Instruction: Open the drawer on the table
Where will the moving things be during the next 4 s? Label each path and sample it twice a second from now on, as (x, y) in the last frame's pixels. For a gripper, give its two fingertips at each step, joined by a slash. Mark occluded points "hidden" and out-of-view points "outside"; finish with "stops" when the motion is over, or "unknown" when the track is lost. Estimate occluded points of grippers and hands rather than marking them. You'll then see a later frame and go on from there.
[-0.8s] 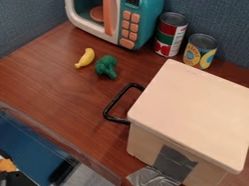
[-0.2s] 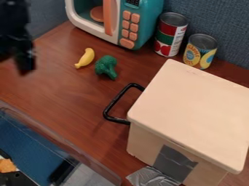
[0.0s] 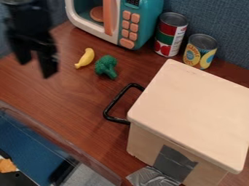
wooden drawer with black handle: (124, 104) (124, 104) (124, 104) (124, 104) (124, 103) (124, 103) (118, 102) (111, 100) (106, 100)
black robot gripper: (25, 63)/(50, 77) (61, 79)/(86, 91) (88, 90)/(112, 102) (93, 94)/(112, 103) (92, 96)/(105, 102) (91, 99)/(98, 102) (77, 94)/(83, 96) (61, 87)/(66, 89) (51, 83)/(56, 85)

